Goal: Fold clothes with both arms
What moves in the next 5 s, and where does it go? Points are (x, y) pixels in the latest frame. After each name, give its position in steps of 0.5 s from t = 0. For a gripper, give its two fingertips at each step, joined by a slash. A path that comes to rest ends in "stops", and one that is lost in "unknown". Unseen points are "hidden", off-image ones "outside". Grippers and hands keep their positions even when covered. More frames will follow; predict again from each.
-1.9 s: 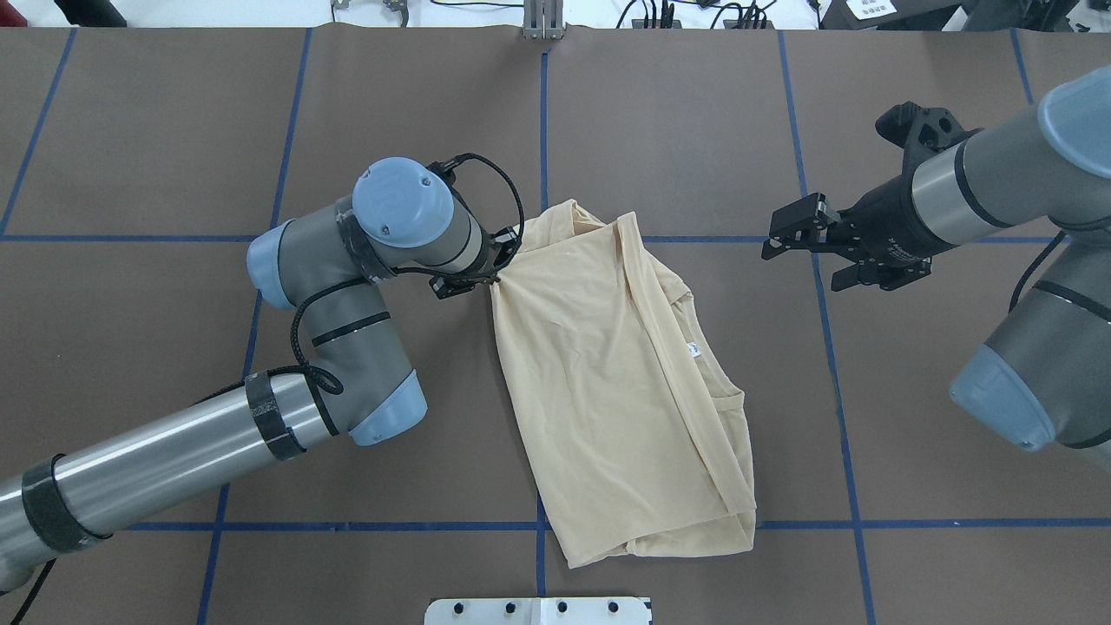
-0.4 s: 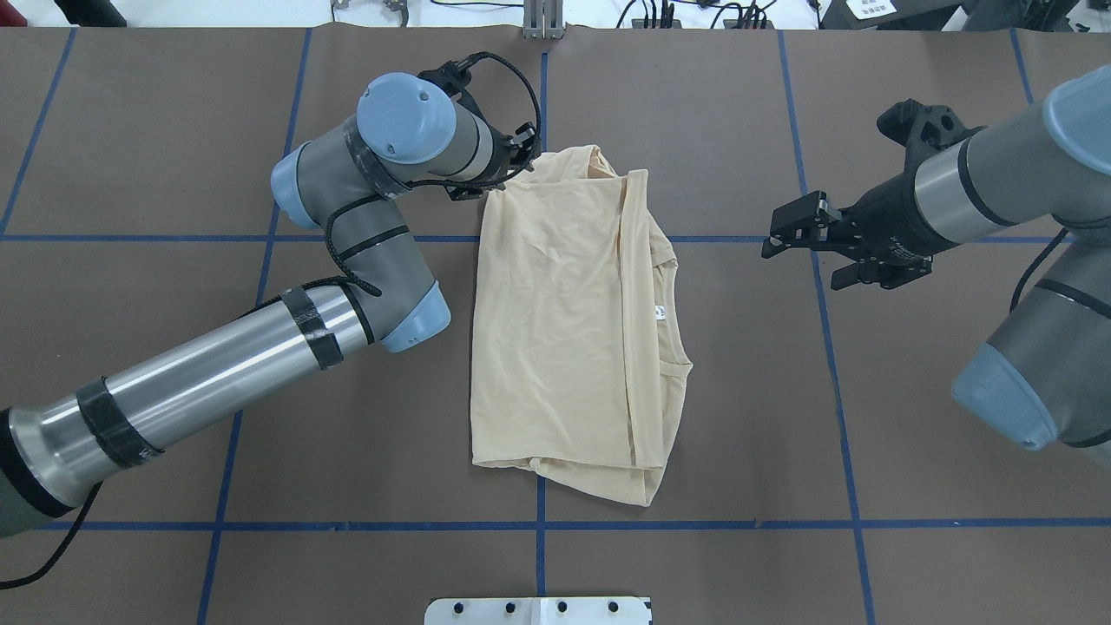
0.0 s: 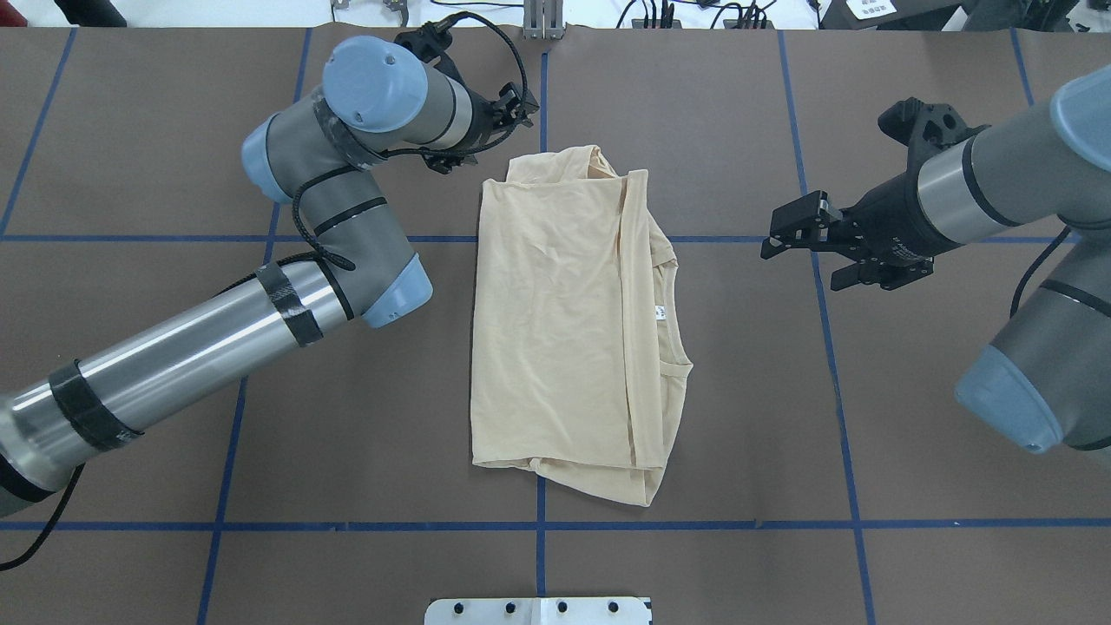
robot's left gripper: (470, 152)/(521, 119) (442, 136)/(493, 102) (392, 163)/(442, 130) (362, 183)/(418, 149) (355, 190)/(411, 157) (357, 195)/(413, 163) (365, 208)/(422, 177) (368, 209)/(424, 178) stops
robot's right gripper: (763, 252)/(827, 281) (727, 239)/(792, 267) (655, 252)/(726, 271) (607, 340)/(678, 342) (609, 399)/(677, 385) (614, 425)/(680, 408) (621, 431)/(686, 414) (624, 435)/(688, 418) (632, 438)/(696, 422) (639, 435)/(703, 418) (657, 428)/(721, 411)

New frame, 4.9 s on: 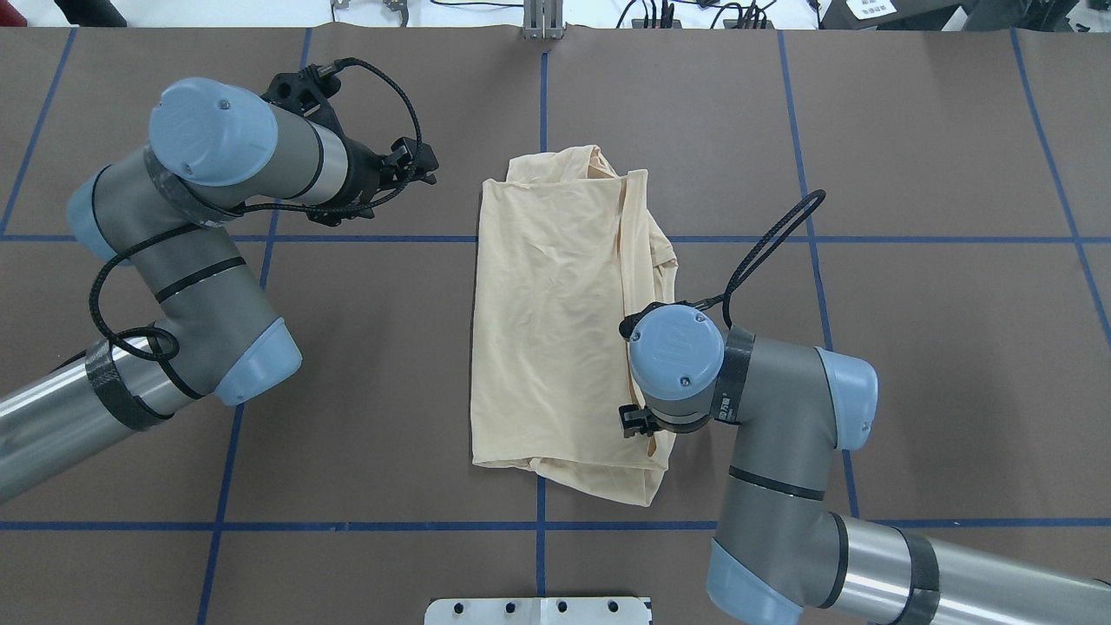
robot's left gripper: (374, 210)/(430, 179) (374, 209)/(431, 178) (375, 210)/(432, 178) (375, 210)/(432, 179) (379, 206)/(437, 174) (393, 194)/(451, 163) (400, 189)/(459, 157) (404, 188)/(463, 156) stops
robot's right gripper: (651, 429)/(715, 412) (675, 427)/(739, 410) (698, 416)/(763, 398) (665, 352)/(731, 333) (623, 292)/(683, 274) (622, 289)/(679, 270) (631, 290)/(688, 271) (641, 290)/(697, 271) (652, 288)/(708, 268) (678, 266)/(735, 244) (682, 236)/(740, 216)

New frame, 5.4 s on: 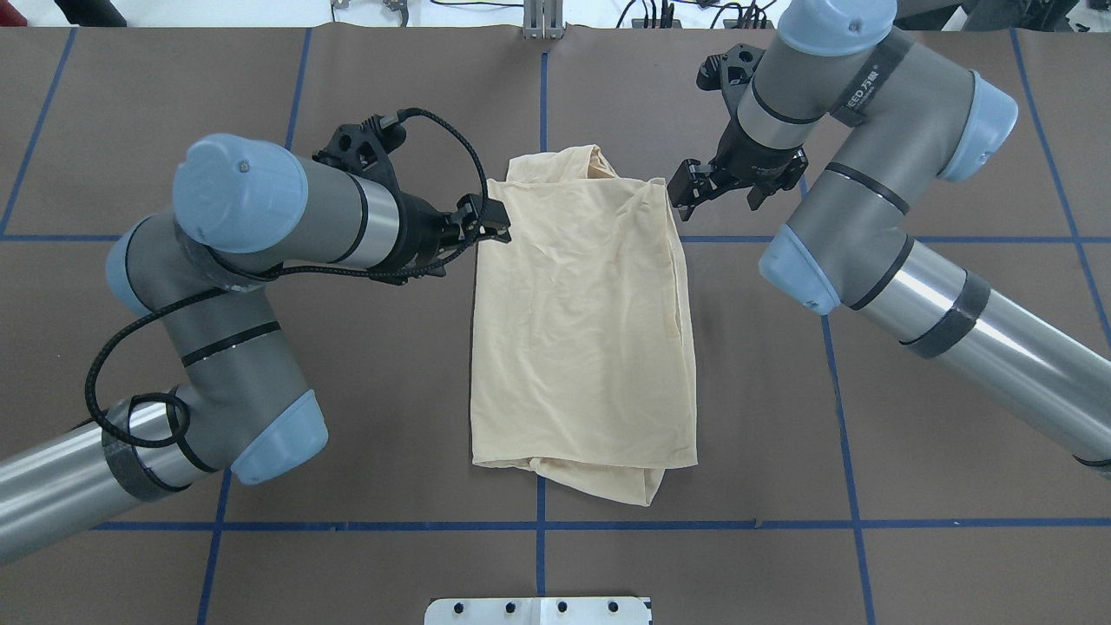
robot's left gripper: (445, 265)/(505, 234) (465, 375)/(523, 340) (467, 422)/(524, 386) (455, 454)/(514, 421) (458, 472)/(514, 442) (473, 469)/(509, 450) (486, 464)/(503, 455) (484, 462)/(500, 453) (492, 456)/(493, 455) stops
robot's right gripper: (686, 217)/(748, 207) (720, 242)/(785, 234) (713, 274)/(781, 272) (707, 284)/(775, 282) (706, 286)/(774, 284) (706, 286)/(774, 284) (707, 285)/(775, 284) (708, 285)/(776, 284) (711, 287)/(779, 285) (680, 330)/(749, 334) (639, 394)/(707, 415)

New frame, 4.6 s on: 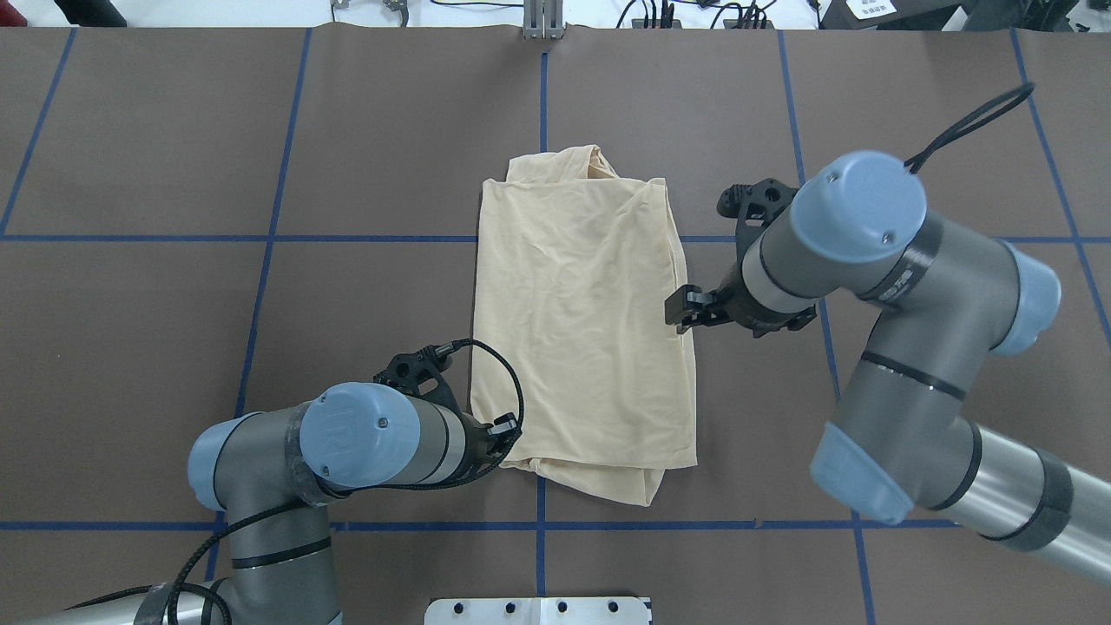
robot's right gripper: (666, 348)/(736, 355) (636, 403)/(703, 427) (622, 440)/(687, 469) (615, 447)/(678, 475) (616, 447)/(678, 474) (619, 447)/(674, 471) (625, 450)/(666, 468) (626, 450)/(672, 470) (630, 450)/(684, 473) (632, 451)/(684, 474) (639, 455)/(674, 470)

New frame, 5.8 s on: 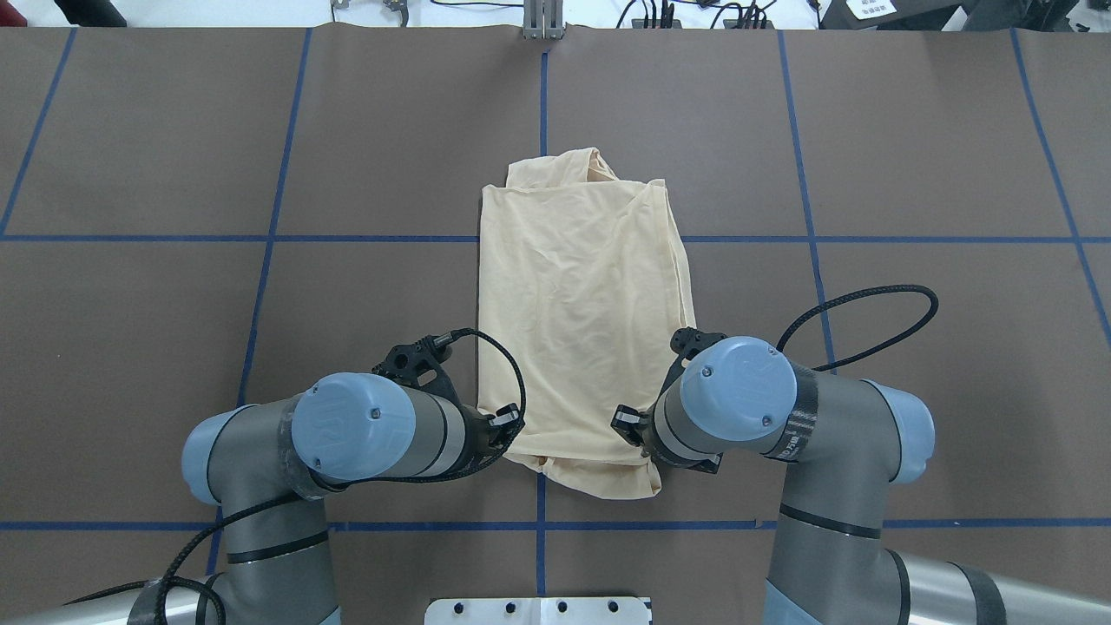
cream shirt: (583, 328) (583, 331) (583, 341) (582, 355) (583, 346) (586, 309) (580, 293) (577, 285) stops
robot's left gripper: (500, 446)/(501, 445) (512, 454)/(513, 453) (526, 504)/(527, 503) (527, 523)/(528, 523) (505, 428)/(507, 427) (485, 299)/(486, 299) (482, 251)/(483, 250) (485, 237)/(487, 236) (484, 235)/(485, 235) (486, 239)/(494, 234) (450, 238)/(493, 213)
robot's right gripper: (648, 451)/(651, 452) (651, 456)/(654, 457) (651, 498)/(653, 499) (654, 499)/(657, 500) (671, 407)/(674, 408) (653, 298)/(656, 299) (624, 237)/(626, 238) (626, 216)/(628, 218) (614, 208)/(616, 209) (606, 206)/(609, 208) (600, 173)/(643, 192)

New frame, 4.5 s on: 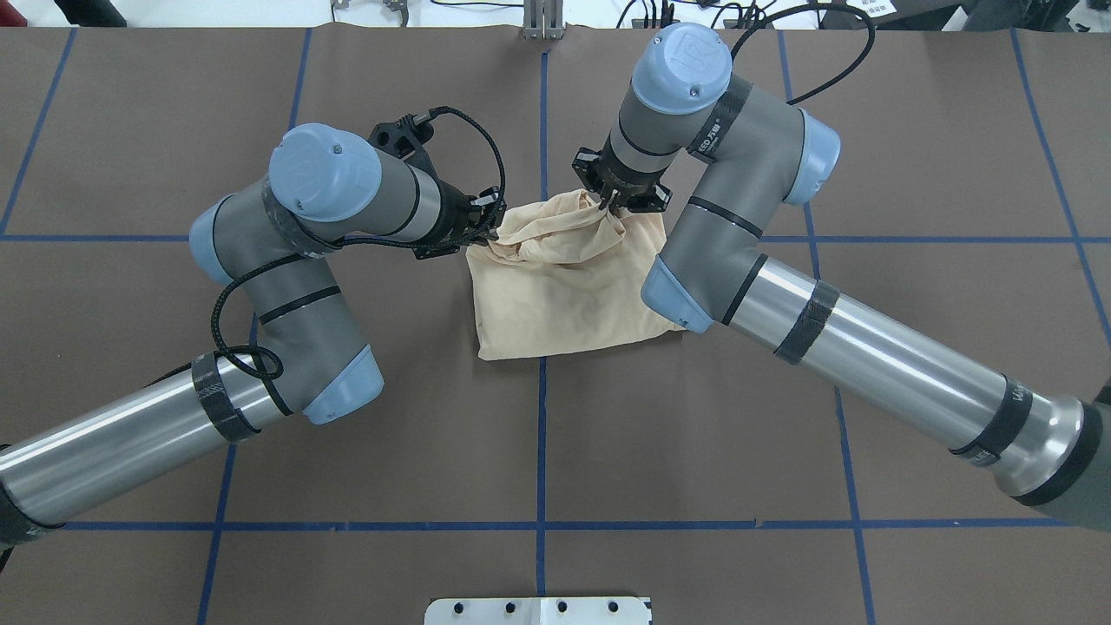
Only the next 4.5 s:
robot's left gripper: (488, 238)/(494, 235) (453, 238)/(494, 214) (378, 235)/(434, 205) (321, 232)/(382, 208) (310, 233)/(372, 211) stops
robot's right gripper: (606, 206)/(609, 208) (601, 175)/(641, 193) (573, 180)/(634, 199) (532, 252)/(593, 245) (517, 282)/(576, 265) (512, 274)/(571, 257) (509, 274)/(569, 263) (520, 274)/(581, 268) (533, 262)/(593, 257) (531, 253)/(590, 248)

